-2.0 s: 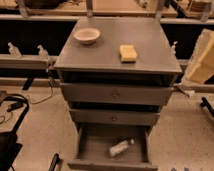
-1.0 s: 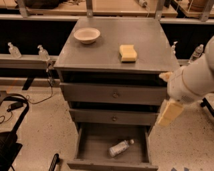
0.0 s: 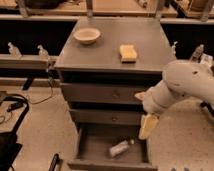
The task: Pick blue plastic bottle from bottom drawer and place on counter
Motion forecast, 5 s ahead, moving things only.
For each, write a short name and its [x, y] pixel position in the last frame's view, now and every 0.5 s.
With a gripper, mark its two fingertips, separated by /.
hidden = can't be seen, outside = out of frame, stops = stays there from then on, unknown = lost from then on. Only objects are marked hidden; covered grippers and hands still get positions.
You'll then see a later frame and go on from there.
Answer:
robot gripper: [135, 96]/[142, 138] [123, 109]/[135, 149] [122, 113]/[136, 151] [121, 117]/[136, 153] [120, 119]/[137, 154] [117, 120]/[135, 154] [109, 123]/[127, 154] [101, 127]/[118, 155] [100, 128]/[117, 156] [101, 130]/[117, 157] [103, 133]/[119, 158]

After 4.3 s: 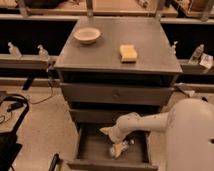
clear plastic bottle with blue label: [120, 148] [120, 148] [120, 148] [120, 148] [120, 148] [121, 145] [121, 146] [120, 146] [127, 144] [140, 140] [148, 133]
robot gripper: [100, 130]/[117, 157] [102, 132]/[118, 158] [105, 135]/[119, 159] [108, 139]/[120, 158] [112, 144]/[118, 156] [114, 143]/[119, 153] [114, 143]/[120, 154] [114, 143]/[119, 155] [123, 139]/[127, 153] [136, 135]/[140, 150] [146, 127]/[149, 143]

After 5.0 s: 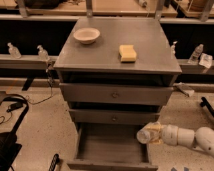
clear plastic bottle with blue label: [148, 133] [154, 120] [157, 104] [159, 87] [162, 69] [160, 68] [158, 64] [156, 56] [156, 45] [155, 43] [150, 44]
robot gripper: [146, 127]/[149, 143] [152, 116]/[156, 132] [154, 100]/[160, 117] [156, 81]/[162, 100] [157, 63]/[164, 83] [156, 62]/[163, 82] [154, 59]/[161, 77] [152, 53]/[160, 69] [152, 43]/[160, 58] [150, 41]/[158, 56] [145, 41]/[153, 56]

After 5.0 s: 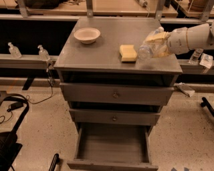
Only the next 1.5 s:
clear plastic bottle with blue label: [150, 44] [148, 48] [145, 53] [143, 55]
robot gripper: [145, 41]/[153, 56] [145, 37]/[155, 56] [145, 34]/[156, 56] [145, 32]/[157, 56]

